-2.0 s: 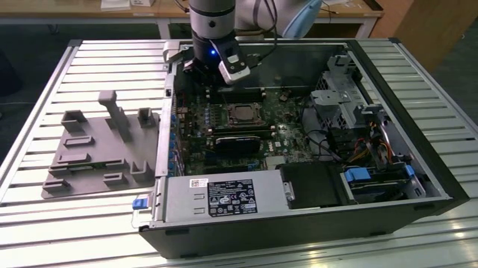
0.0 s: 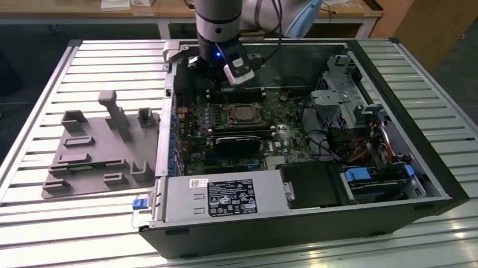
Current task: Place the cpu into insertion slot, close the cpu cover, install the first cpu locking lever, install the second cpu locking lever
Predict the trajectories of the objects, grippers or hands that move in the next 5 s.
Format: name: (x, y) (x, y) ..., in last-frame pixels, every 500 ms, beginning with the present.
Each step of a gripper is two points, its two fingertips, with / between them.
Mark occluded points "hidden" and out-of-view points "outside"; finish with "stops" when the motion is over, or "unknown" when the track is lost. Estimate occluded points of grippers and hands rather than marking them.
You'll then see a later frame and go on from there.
metal CPU locking lever: (225, 97) (229, 96) (234, 96) (240, 98) stops
gripper: (220, 92)/(220, 92) (226, 91)/(226, 91) (231, 91)/(231, 91) (232, 91)/(232, 91) (235, 93)/(235, 93) (239, 94)/(239, 94) (242, 94)/(242, 94) (244, 96)/(244, 96) stops

